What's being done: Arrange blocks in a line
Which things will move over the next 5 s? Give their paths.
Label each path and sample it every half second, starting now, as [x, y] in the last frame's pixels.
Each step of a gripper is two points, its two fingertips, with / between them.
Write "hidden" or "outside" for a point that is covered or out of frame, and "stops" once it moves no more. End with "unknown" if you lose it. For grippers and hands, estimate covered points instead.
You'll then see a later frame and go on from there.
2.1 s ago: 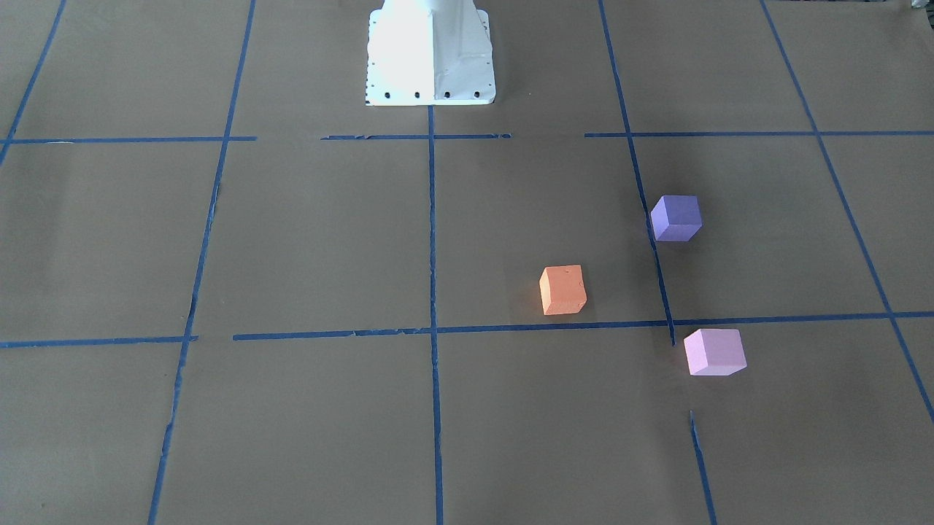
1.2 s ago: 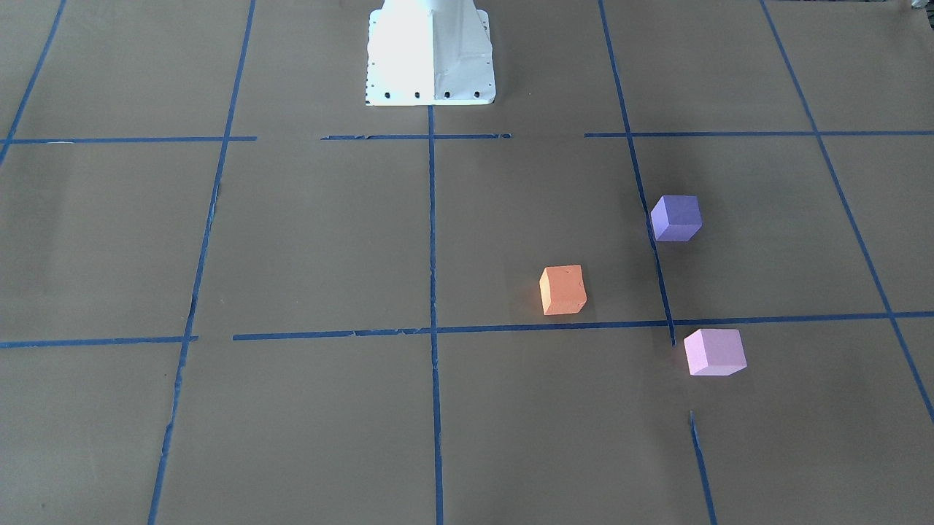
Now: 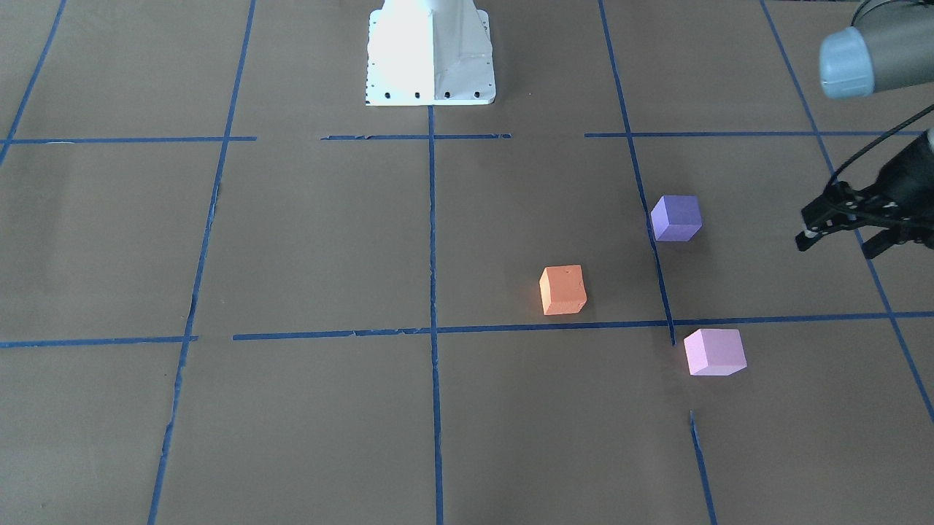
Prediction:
orange block: [563, 290] [563, 290] [563, 290] [563, 290] [563, 290] [563, 290] [578, 285] [594, 280] [655, 271] [717, 269] [718, 279]
robot's left gripper: [864, 254]/[802, 246] [706, 264]/[646, 253] [639, 265]/[584, 250] [600, 279]/[547, 271] [593, 281]/[541, 281] [587, 288]/[537, 288] [580, 293]/[541, 292] [579, 288]/[550, 287] [676, 272]/[645, 270] [736, 268]/[706, 265] [730, 285]/[701, 283]

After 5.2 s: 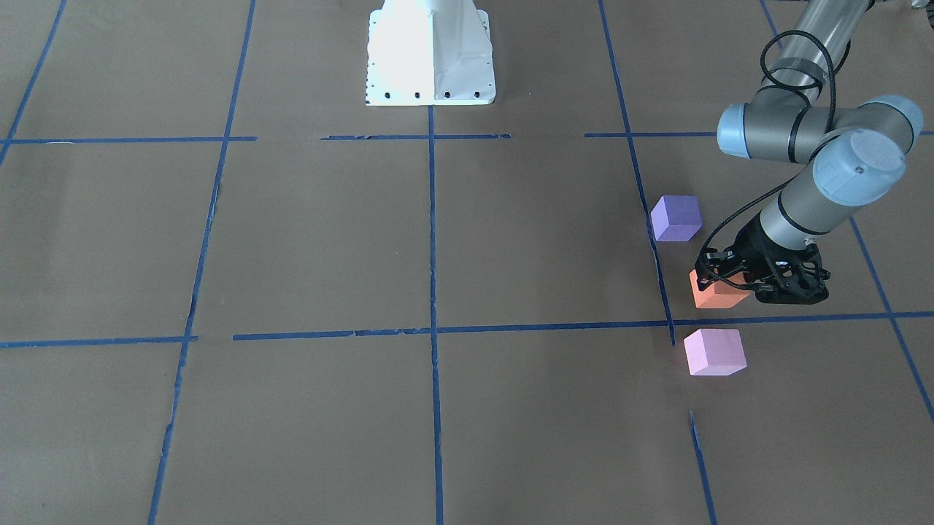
robot's left gripper: [727, 289]/[698, 287] [718, 290]/[690, 289] [711, 291]/[685, 290] [711, 292]/[684, 291] [712, 294]/[684, 292] [721, 290]/[673, 286] [768, 268]/[715, 266] [845, 273]/[784, 265] outside outside outside

